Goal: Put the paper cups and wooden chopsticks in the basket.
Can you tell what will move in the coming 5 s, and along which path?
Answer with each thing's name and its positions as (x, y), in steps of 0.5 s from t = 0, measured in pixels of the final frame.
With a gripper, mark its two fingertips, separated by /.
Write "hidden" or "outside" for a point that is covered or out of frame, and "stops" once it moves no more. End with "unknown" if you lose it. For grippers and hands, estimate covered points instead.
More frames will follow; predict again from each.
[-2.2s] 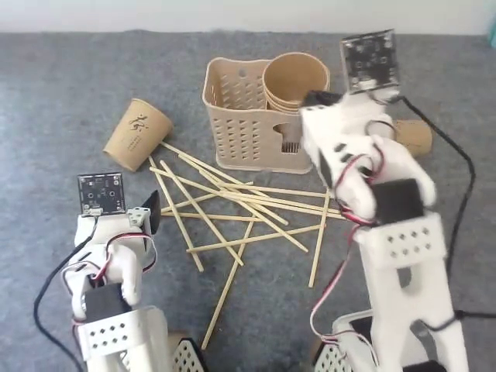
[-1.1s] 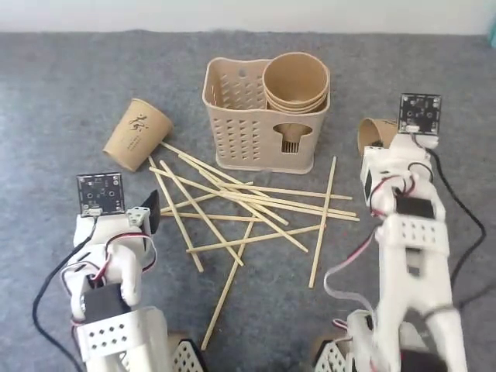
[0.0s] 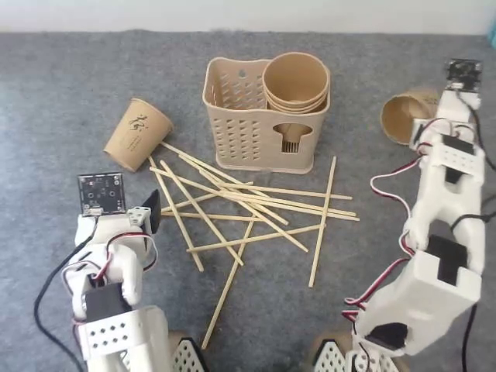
brown paper cup: (415, 117) (446, 117) (415, 70) (384, 23) (291, 26) (281, 65) (285, 76) (292, 82) stops
left gripper: (124, 200)/(157, 191) (124, 200)/(157, 191) (124, 200)/(157, 191) (125, 200)/(157, 191) (125, 200)/(157, 191) (125, 200)/(157, 191) (125, 200)/(157, 191) (125, 200)/(157, 191) (116, 199)/(150, 188) (91, 184)/(132, 169) (88, 142)/(131, 127)
right gripper: (425, 130)/(439, 132) (458, 126)/(467, 129) (432, 82)/(440, 85) (406, 38)/(414, 41) (325, 28)/(334, 28) (311, 65)/(321, 64) (312, 74)/(325, 75) (316, 79)/(334, 81) (351, 106)/(377, 109) (391, 169)/(417, 174) (392, 218)/(414, 223)

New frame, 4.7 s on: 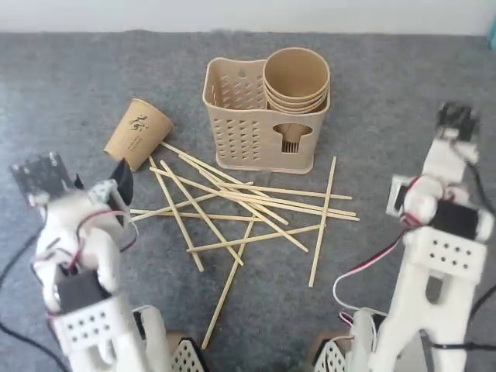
brown paper cup: (139, 135) (139, 135) (139, 135) (138, 135) (112, 149) (84, 182) (65, 210) (61, 218) (59, 219) (56, 219) (37, 172)
left gripper: (77, 175)/(124, 158) (95, 120)/(136, 107) (123, 111)/(156, 101) (147, 112)/(173, 103) (118, 130)/(145, 121) (89, 157)/(114, 146) (66, 201)/(91, 193) (42, 210)/(65, 201) (50, 212)/(66, 205) (66, 215)/(75, 211) (71, 171)/(79, 168)
right gripper: (403, 200)/(426, 206) (385, 230)/(405, 235) stops

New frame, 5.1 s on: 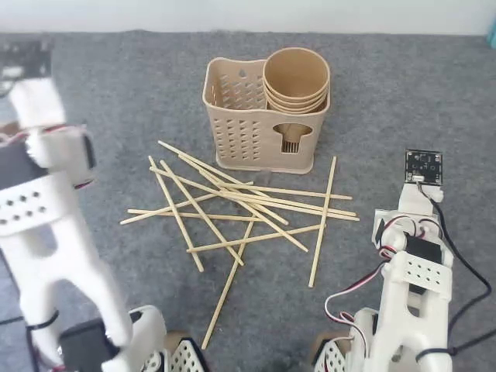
brown paper cup: (33, 160) (143, 64) (254, 46) (265, 57) (280, 67) (285, 70) (295, 76) stops
left gripper: (71, 160)/(79, 157) (177, 67)/(186, 66) (284, 53)/(291, 53) (292, 70)/(300, 71) (295, 89)/(306, 93) (268, 85)/(302, 94) (216, 72)/(288, 77) (158, 147)/(233, 145) (146, 198)/(184, 196) (156, 211)/(179, 209) (153, 207)/(169, 202)

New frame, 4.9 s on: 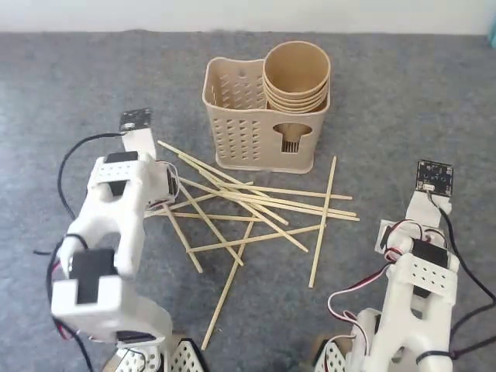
wooden chopstick: (171, 216) (158, 228) (150, 228) (158, 222) (166, 217) stops
wooden chopstick: (323, 222) (323, 222) (323, 222) (323, 222) (323, 222) (323, 222) (323, 222) (323, 222) (337, 217) (365, 198) (394, 120)
left gripper: (153, 208)/(171, 202) (152, 205)/(158, 203) (135, 172)/(142, 170) (143, 100)/(151, 97) (136, 88)/(144, 84) (111, 173)/(117, 169) (109, 196)/(116, 192) stops
right gripper: (387, 239)/(406, 244) (387, 239)/(406, 244) (387, 239)/(406, 244) (387, 239)/(406, 244) (379, 238)/(399, 243) (352, 230)/(372, 231) (328, 216)/(348, 215) (321, 206)/(339, 206) (337, 197)/(349, 198) (372, 172)/(379, 174) (396, 100)/(406, 103)

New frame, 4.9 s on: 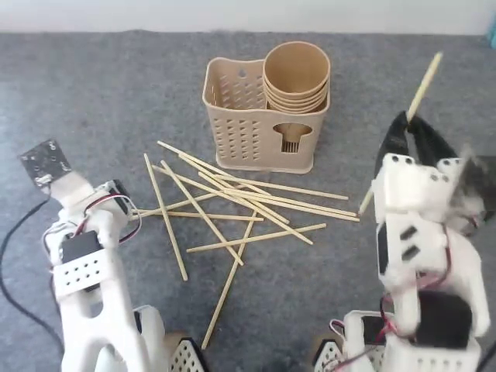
wooden chopstick: (166, 217) (166, 217) (166, 217) (166, 217) (166, 217) (166, 217) (166, 217) (161, 219) (150, 203) (144, 123) (140, 28)
wooden chopstick: (401, 134) (366, 62) (273, 17) (235, 39) (232, 62) (229, 85) (226, 108) stops
left gripper: (111, 193)/(117, 189) (111, 193)/(117, 189) (111, 193)/(119, 188) (109, 192)/(120, 184) (123, 199)/(136, 190) (136, 206)/(152, 197) (150, 212)/(168, 204) (151, 209)/(160, 205) (141, 189)/(147, 187) (129, 102)/(136, 101) (117, 0)/(126, 0)
right gripper: (405, 112)/(413, 115) (363, 50)/(376, 51) (270, 0)/(281, 0) (226, 0)/(237, 0) (272, 68)/(290, 68) (318, 135)/(343, 136) (364, 203)/(395, 205) (355, 211)/(383, 213) stops

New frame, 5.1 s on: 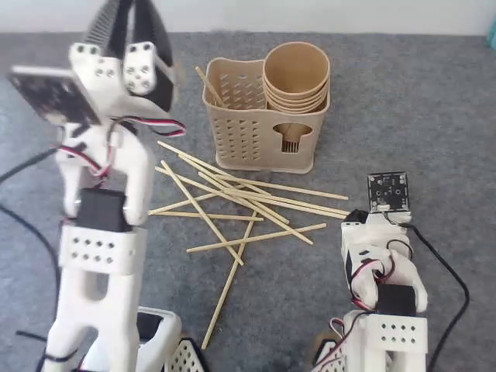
wooden chopstick: (152, 17) (207, 25) (224, 59) (253, 88) (260, 94) stops
wooden chopstick: (256, 238) (256, 238) (256, 238) (256, 238) (256, 238) (256, 238) (257, 240) (258, 240) (258, 240) (260, 236) (262, 230)
left gripper: (129, 0)/(139, 0) (187, 3)/(203, 4) (198, 19)/(247, 25) (118, 85)/(183, 78) (103, 166)/(159, 149) (106, 193)/(154, 175) (106, 198)/(152, 180) (106, 196)/(151, 177) (106, 195)/(150, 175) stops
right gripper: (354, 211)/(380, 212) (353, 212)/(378, 213) (349, 212)/(374, 212) (316, 222)/(340, 219) (288, 228)/(310, 224) (273, 233)/(292, 224) (270, 235)/(285, 223) (267, 236)/(280, 223) (257, 247)/(264, 231) (254, 242)/(260, 229) (255, 233)/(259, 225)

